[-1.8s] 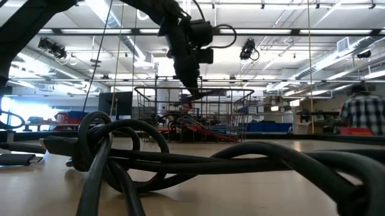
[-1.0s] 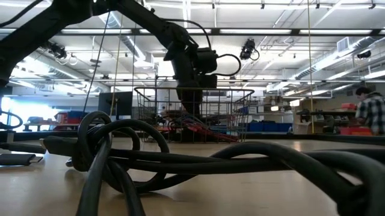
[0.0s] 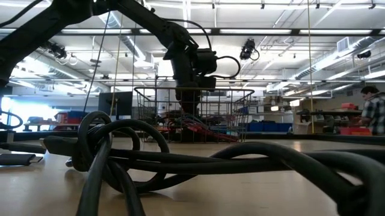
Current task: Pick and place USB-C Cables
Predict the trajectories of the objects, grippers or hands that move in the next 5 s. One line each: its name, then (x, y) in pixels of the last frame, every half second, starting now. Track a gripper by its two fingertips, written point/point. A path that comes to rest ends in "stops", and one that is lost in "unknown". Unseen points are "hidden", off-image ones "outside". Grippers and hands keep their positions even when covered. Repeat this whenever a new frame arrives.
robot's left gripper: (196, 126)/(196, 125) (201, 123)/(201, 123) (209, 75)/(210, 75) (166, 51)/(172, 49) (168, 39)/(174, 38) (165, 6)/(171, 3) (127, 10)/(131, 9) (69, 61)/(78, 61) (85, 99)/(93, 97) (98, 107)/(112, 103) (90, 126)/(112, 123)

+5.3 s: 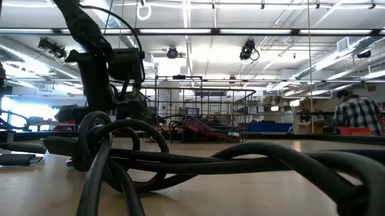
grey braided cable: hidden hidden hidden (96, 53) hidden hidden (196, 64) (198, 87) (200, 107) (202, 116) (205, 124)
robot's left gripper: (99, 139)/(121, 135) (94, 144)/(112, 143) (97, 143)/(100, 143) (102, 105)/(103, 105) (131, 5)/(132, 4) outside (184, 40)/(184, 40) (189, 85)/(189, 85) (188, 105)/(189, 105) (185, 108)/(185, 108) (194, 115)/(194, 115)

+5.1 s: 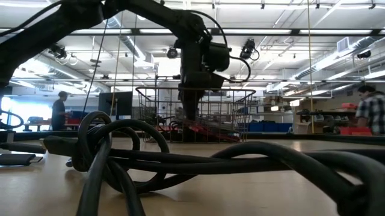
robot's left gripper: (192, 121)/(192, 121) (191, 122)/(192, 120) (187, 87)/(193, 82) (191, 12)/outside outside outside outside outside outside outside outside
robot's right gripper: outside outside outside outside outside (333, 4)/(335, 14) outside outside outside outside outside

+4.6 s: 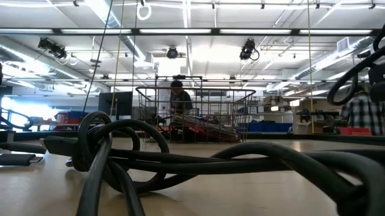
purple cable: hidden (376, 138) (322, 45) (268, 8) (228, 32) (209, 68) (213, 100) (210, 117) (208, 121) stops
robot's right gripper: outside outside (332, 40)/(334, 40) (258, 0)/(258, 1) (210, 36)/(210, 37) (214, 65)/(214, 67) (219, 108)/(219, 108) (215, 116)/(213, 117) (208, 86)/(205, 90) (210, 38)/(212, 41) (201, 70)/(202, 73)

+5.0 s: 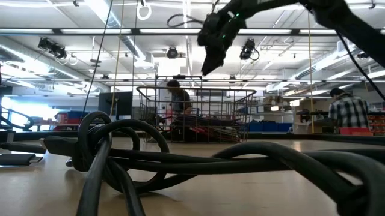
black coiled cable: (196, 126) (196, 126) (196, 126) (195, 125) (195, 125) (175, 118) (172, 120) (188, 122) (199, 125) (194, 125) (193, 125)
grey braided cable: (206, 128) (206, 128) (207, 128) (207, 127) (207, 127) (199, 119) (198, 120) (217, 125) (229, 129) (222, 130) (220, 130)
purple cable: (208, 121) (208, 121) (208, 120) (208, 120) (208, 119) (191, 110) (191, 112) (216, 114) (232, 117) (225, 117) (223, 118)
wire basket: (196, 115) (196, 115) (196, 114) (195, 114) (195, 113) (176, 101) (170, 100) (194, 102) (209, 105) (202, 106) (200, 107)
robot's right gripper: (201, 70)/(202, 73) (194, 97)/(195, 100) (196, 103)/(196, 105) (201, 114)/(201, 115) (200, 107)/(200, 107) (186, 96)/(186, 96) (192, 106)/(192, 106) (212, 109)/(212, 109) (214, 111)/(214, 111) (210, 110)/(210, 110) (210, 109)/(210, 111)

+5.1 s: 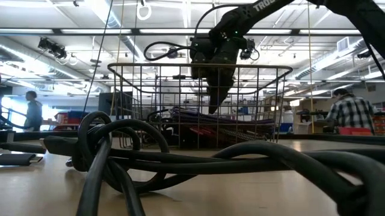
black knotted cable: (208, 163) (208, 163) (208, 163) (208, 163) (208, 163) (208, 163) (208, 163) (207, 163) (199, 139) (174, 47) (187, 56)
robot's left gripper: outside outside outside outside outside (167, 68)/(131, 31) (157, 134)/(106, 126) (149, 174)/(86, 176) (133, 184)/(124, 184) (193, 4)/outside outside
robot's right gripper: (210, 109)/(210, 112) (196, 63)/(196, 67) (213, 11)/(214, 15) outside outside outside outside outside outside outside outside

